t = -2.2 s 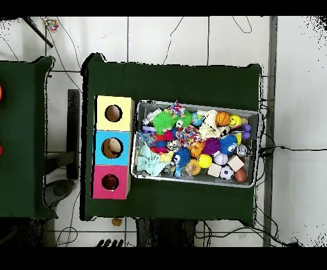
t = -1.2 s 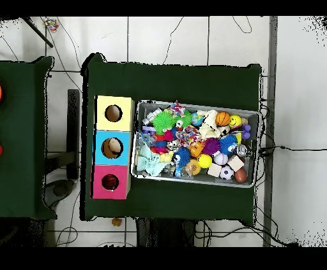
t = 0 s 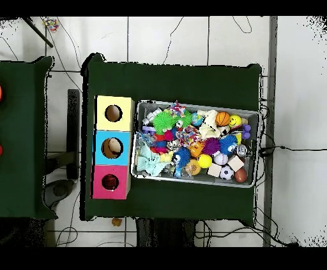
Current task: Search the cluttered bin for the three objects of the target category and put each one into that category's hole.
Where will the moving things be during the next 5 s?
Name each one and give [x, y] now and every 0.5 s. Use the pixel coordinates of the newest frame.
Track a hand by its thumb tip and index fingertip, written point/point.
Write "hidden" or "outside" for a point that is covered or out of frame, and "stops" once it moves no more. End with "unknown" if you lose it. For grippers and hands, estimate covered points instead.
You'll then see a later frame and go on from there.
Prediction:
five-fingered robot hand: outside outside outside [95, 254]/[106, 244] [95, 244]/[105, 234] [94, 241]/[103, 232] [94, 238]/[102, 228] [94, 233]/[102, 224] [95, 229]/[103, 219] [96, 228]/[104, 218] [97, 226]/[105, 217]

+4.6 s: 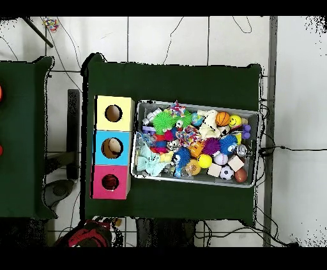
five-fingered robot hand: [96, 228]/[104, 218] [97, 226]/[105, 217] [97, 225]/[104, 216] [97, 225]/[104, 215] [99, 224]/[106, 215] [100, 224]/[107, 214] [99, 224]/[105, 214] [93, 225]/[97, 215] [84, 229]/[88, 220] [82, 233]/[86, 224] [86, 236]/[92, 228]

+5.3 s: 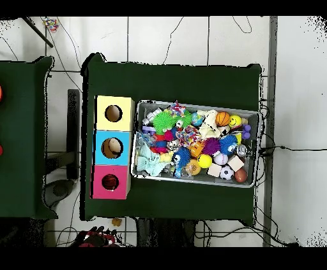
five-fingered robot hand: [90, 236]/[96, 227] [93, 238]/[100, 229] [95, 239]/[103, 231] [98, 234]/[107, 225] [103, 226]/[112, 217] [108, 219]/[117, 210] [110, 211]/[119, 203] [110, 210]/[118, 202] [108, 209]/[116, 201] stops

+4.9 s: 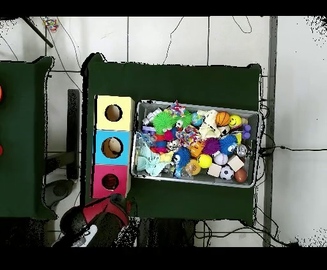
five-fingered robot hand: [108, 208]/[117, 200] [109, 206]/[118, 199] [109, 205]/[117, 197] [106, 203]/[114, 195] [106, 202]/[114, 195] [105, 202]/[114, 194] [105, 202]/[113, 194] [104, 202]/[112, 194] [104, 202]/[112, 194] [102, 202]/[110, 194] [93, 204]/[101, 195]

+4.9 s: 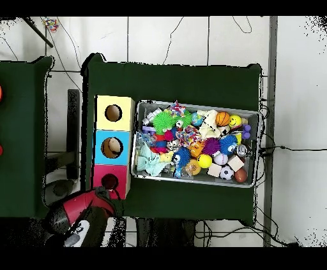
five-fingered robot hand: [95, 203]/[103, 194] [87, 207]/[94, 198] [82, 210]/[88, 201] [95, 205]/[101, 196] [107, 201]/[114, 192] [110, 201]/[117, 192] [114, 204]/[120, 194] [123, 214]/[129, 205] [127, 224]/[133, 215] [129, 229]/[134, 220] [134, 233]/[140, 224]

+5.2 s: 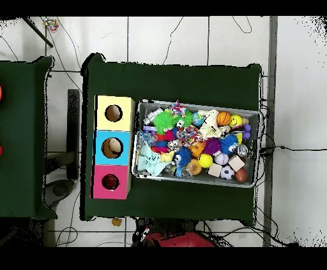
five-fingered robot hand: [136, 235]/[142, 226] [141, 234]/[146, 225] [144, 230]/[149, 221] [145, 226]/[150, 217] [147, 217]/[152, 207] [147, 217]/[152, 207] [148, 218]/[153, 209] [145, 218]/[150, 209] [138, 218]/[143, 209] [138, 218]/[143, 209] [148, 215]/[153, 206]

